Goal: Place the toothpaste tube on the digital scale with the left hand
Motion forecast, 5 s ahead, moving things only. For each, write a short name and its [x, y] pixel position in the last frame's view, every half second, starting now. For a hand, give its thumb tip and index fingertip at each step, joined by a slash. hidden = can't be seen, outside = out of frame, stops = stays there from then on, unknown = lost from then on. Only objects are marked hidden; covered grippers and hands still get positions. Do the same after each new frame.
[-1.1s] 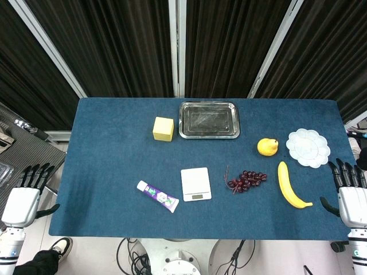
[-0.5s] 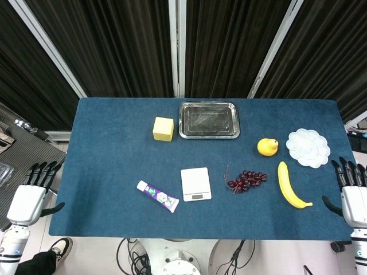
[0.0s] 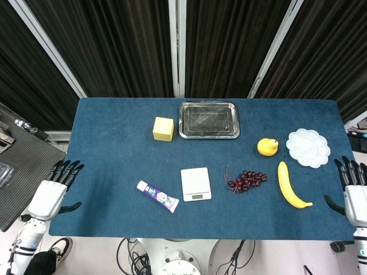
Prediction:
left robot hand: [81, 203]/[84, 165] [122, 211]/[138, 177] [153, 219]/[173, 199] [162, 220]/[183, 204] [165, 218]/[185, 202] [171, 216]/[191, 200] [174, 214]/[194, 199] [173, 214]/[192, 199] stops
right robot hand: [325, 195]/[335, 159] [327, 195]/[338, 159] [331, 195]/[344, 159] [334, 195]/[347, 159] [336, 196]/[350, 160] stops

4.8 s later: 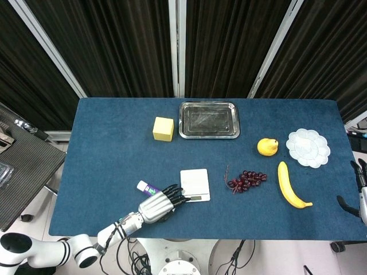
purple toothpaste tube: [158, 197] [158, 197] [158, 197] [158, 197] [158, 197] [157, 198] [163, 197] [183, 189] [192, 184] [198, 180] [198, 180]
left robot hand: [171, 214]/[190, 199] [171, 215]/[190, 200] [172, 216]/[192, 201] [169, 205]/[186, 187] [151, 206]/[169, 183] [155, 204]/[162, 190] [162, 202]/[168, 189] [181, 194]/[186, 182] [194, 190]/[197, 177] [195, 187]/[205, 168] [169, 186]/[181, 158]
right robot hand: [338, 197]/[352, 161] [337, 197]/[350, 162] [336, 198]/[348, 163] [337, 197]/[349, 162] [339, 198]/[353, 163] [338, 197]/[352, 163] [340, 197]/[353, 163] [344, 197]/[358, 163] [347, 197]/[362, 163] [348, 196]/[363, 163] [344, 196]/[358, 162]

